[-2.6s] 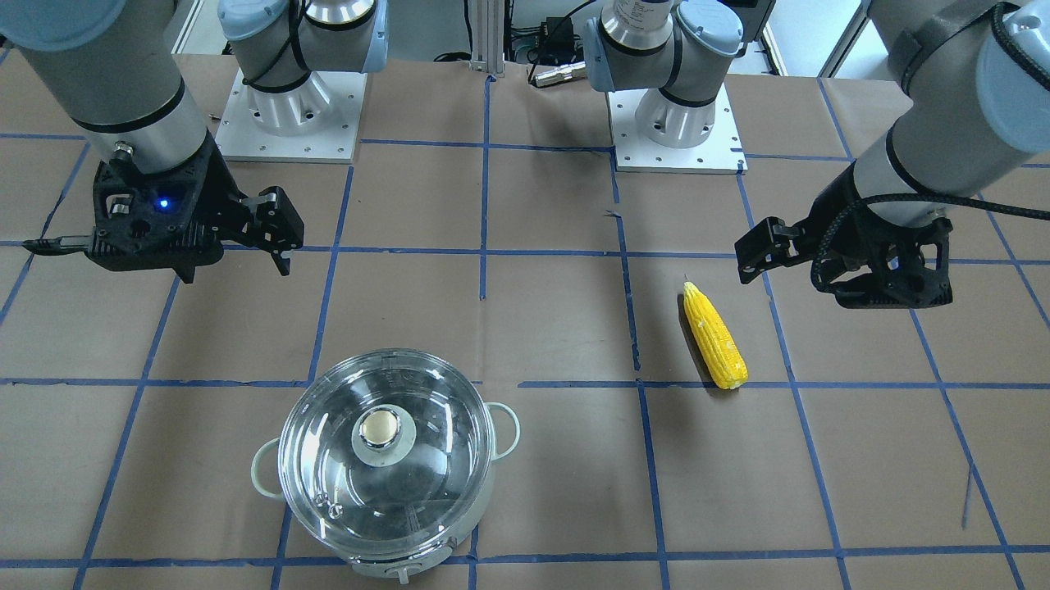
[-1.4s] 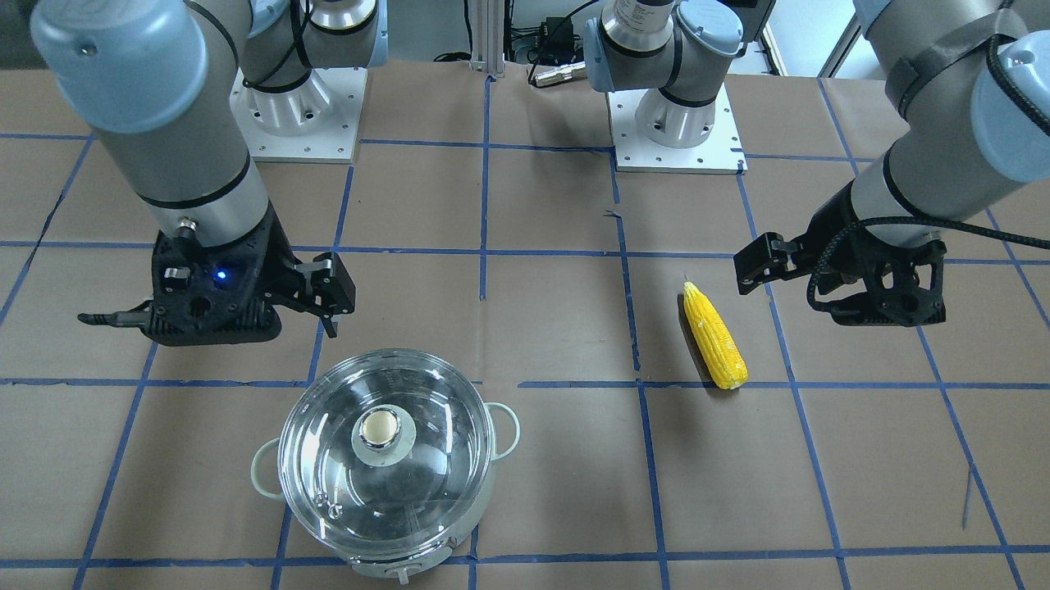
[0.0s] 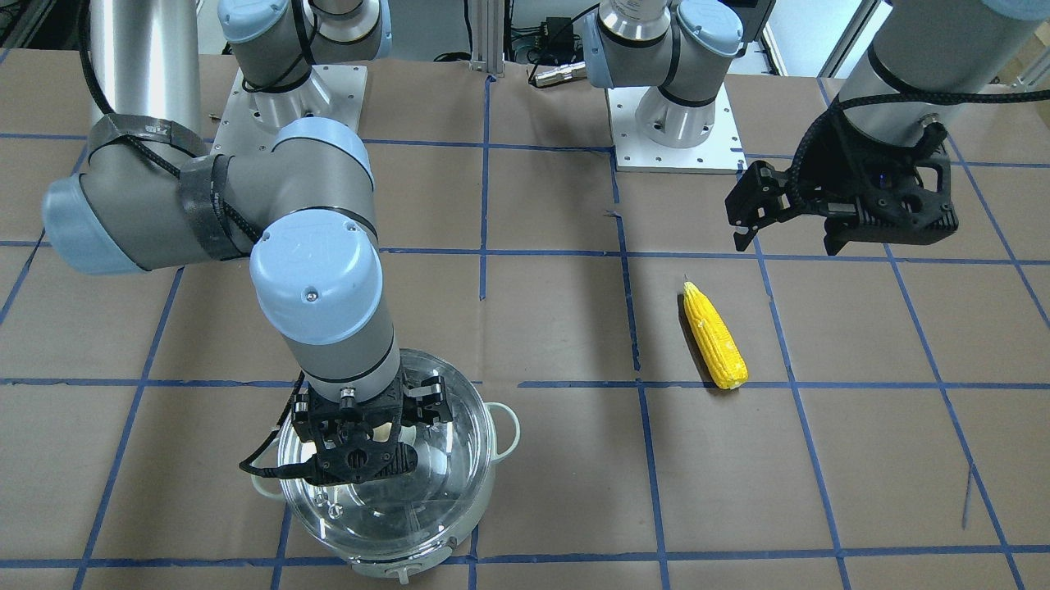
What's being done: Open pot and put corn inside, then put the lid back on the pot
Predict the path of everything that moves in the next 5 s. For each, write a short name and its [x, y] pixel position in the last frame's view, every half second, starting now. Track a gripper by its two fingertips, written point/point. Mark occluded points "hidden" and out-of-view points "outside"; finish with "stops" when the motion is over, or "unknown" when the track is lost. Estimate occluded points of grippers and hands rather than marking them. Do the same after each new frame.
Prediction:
glass pot lid with knob: [384, 449] [384, 450] [384, 451] [366, 454] [256, 462] [125, 452] [30, 447] [15, 450] [17, 444] stops
robot's left gripper: [822, 251]/[740, 248] [834, 257]/[750, 254] [842, 259]/[757, 258] [839, 265]/[755, 264] [842, 288]/[758, 288] [846, 296]/[763, 296] [834, 290]/[753, 290] [831, 286]/[750, 287] [831, 280]/[749, 280] [820, 292]/[742, 293] [809, 345]/[745, 351]
robot's right gripper: [423, 431]/[347, 441] [420, 430]/[346, 440] [405, 435]/[363, 441] [384, 446]/[340, 451] [274, 443]/[221, 448] [113, 433]/[54, 441] [28, 428]/outside [29, 435]/outside [27, 429]/outside [27, 417]/outside [24, 414]/outside

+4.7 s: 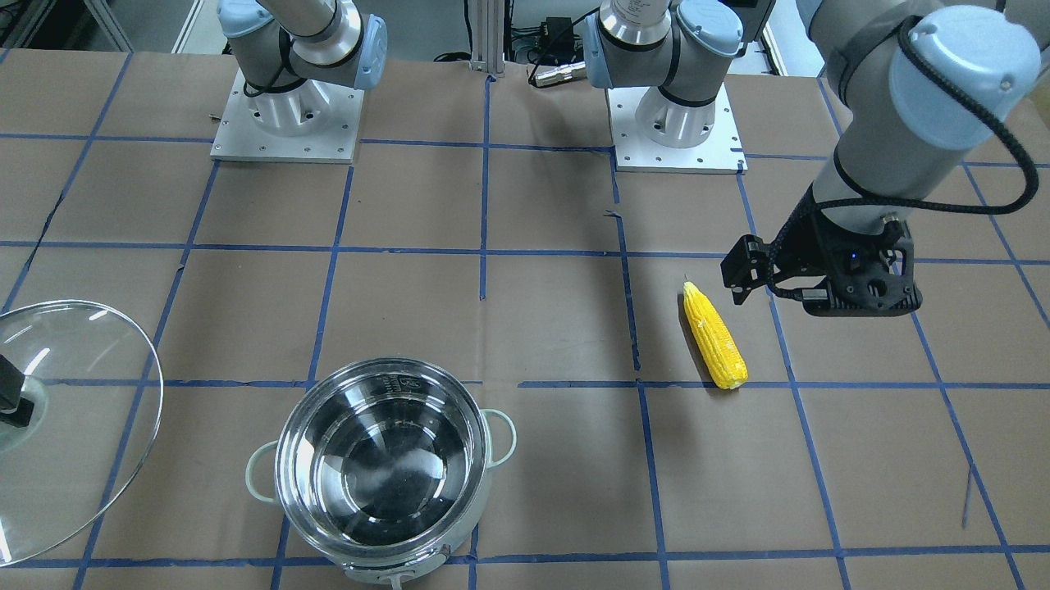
yellow corn cob: [714, 336] [714, 336] [714, 336] [713, 336] [710, 337] [707, 335] [703, 329] [682, 329] [581, 355] [508, 384] [465, 416]
robot's left gripper: [811, 309]/[738, 311] [805, 352]/[745, 360] [783, 349]/[727, 359] [765, 338]/[713, 352] [760, 339]/[710, 355] [742, 356]/[719, 364] [752, 358]/[739, 362] [714, 339]/[699, 345] [615, 351]/[599, 358] [526, 422]/[512, 429] [449, 465]/[433, 474]

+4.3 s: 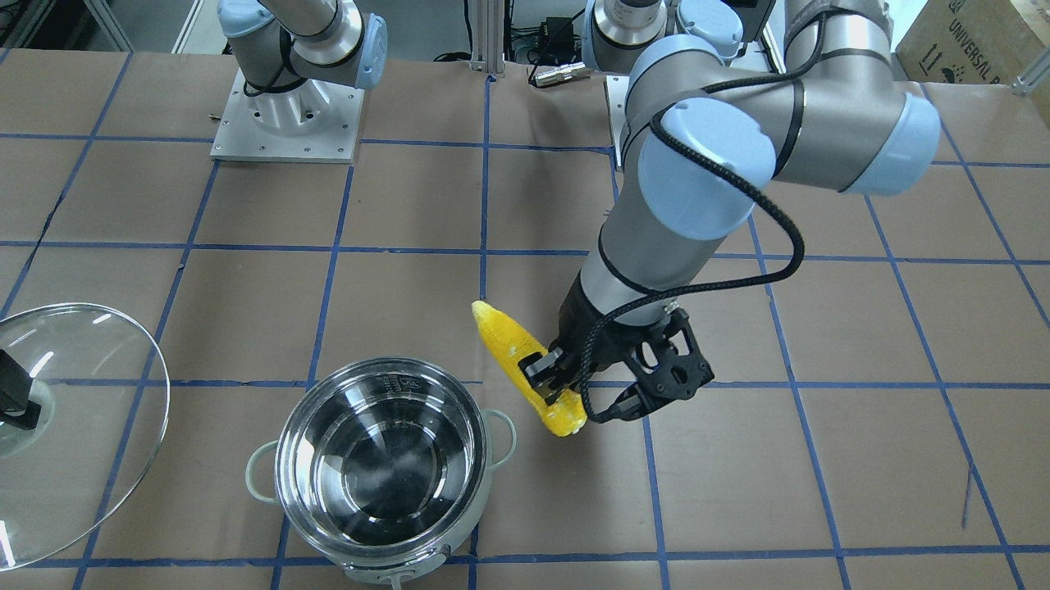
glass pot lid with knob: [26, 439] [26, 438] [26, 437] [26, 436] [132, 440] [241, 445] [300, 448] [358, 450] [369, 450] [377, 449] [389, 451]
yellow corn cob: [528, 369] [485, 401] [442, 433] [399, 465] [401, 464] [409, 459] stops
robot's left gripper: [567, 387]/[552, 394] [483, 450]/[468, 458] [445, 468]/[409, 488] [491, 453]/[420, 487] [670, 451]/[596, 467] [793, 378]/[715, 391] [808, 303]/[728, 315] [793, 264]/[718, 273] [782, 280]/[708, 287] [774, 276]/[700, 281] [782, 278]/[709, 285]
robot's right gripper: [34, 419]/outside [34, 419]/outside [33, 417]/outside [45, 417]/outside [132, 420]/[76, 427] [258, 428]/[206, 433] [359, 436]/[313, 440] [374, 435]/[330, 438] [385, 434]/[342, 437] [394, 434]/[351, 437] [406, 440]/[364, 444]

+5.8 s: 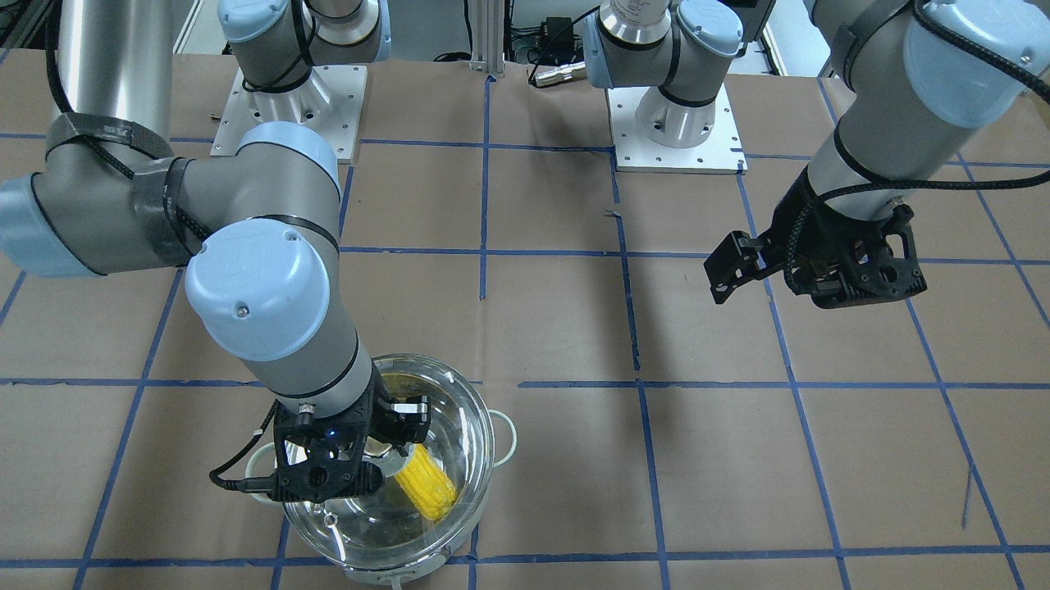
robot's right gripper: [402, 447]/[360, 451] [399, 449]/[357, 452] [397, 450]/[355, 453] [394, 452]/[351, 455] [398, 449]/[348, 453] [411, 443]/[332, 450] [411, 458]/[331, 465] [399, 493]/[312, 503] [344, 484]/[249, 499] [270, 407]/[173, 423] [280, 291]/[189, 303]

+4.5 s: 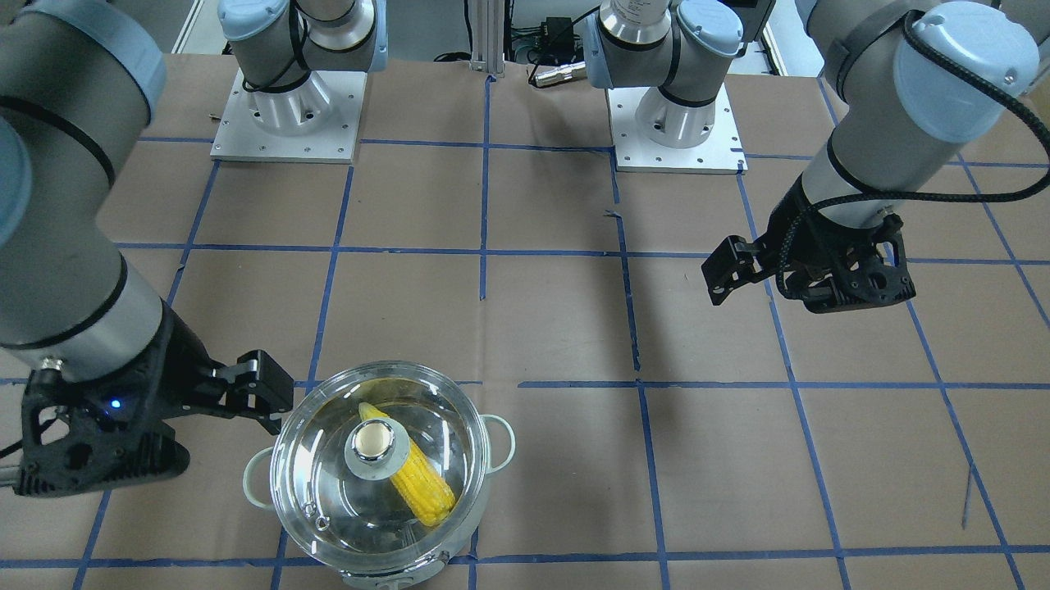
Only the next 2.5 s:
robot's right gripper: [269, 396]/[173, 411] [281, 282]/[191, 295] [297, 214]/[213, 225] [296, 206]/[214, 216] [297, 232]/[214, 242] [299, 237]/[218, 248]

